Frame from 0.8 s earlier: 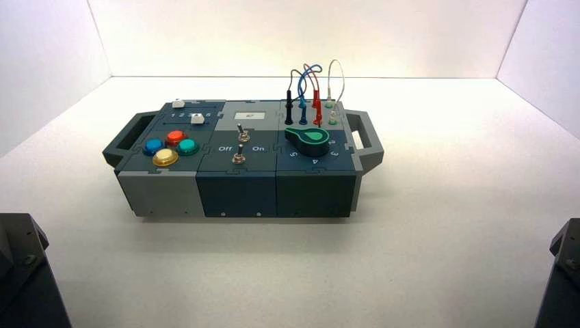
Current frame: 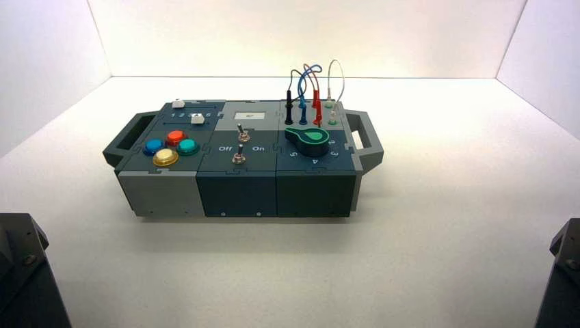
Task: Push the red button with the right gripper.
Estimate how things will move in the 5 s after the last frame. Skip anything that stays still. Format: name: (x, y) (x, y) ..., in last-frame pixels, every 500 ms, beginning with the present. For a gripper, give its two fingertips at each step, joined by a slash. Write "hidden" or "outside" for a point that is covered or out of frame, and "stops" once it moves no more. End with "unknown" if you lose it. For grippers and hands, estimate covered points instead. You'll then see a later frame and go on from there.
robot's right gripper: outside outside outside outside (223, 49)/(223, 49) (188, 96)/(188, 96) (160, 113)/(160, 113) (162, 127)/(162, 127) (163, 133)/(163, 133) (163, 132)/(163, 132) (170, 130)/(170, 130)

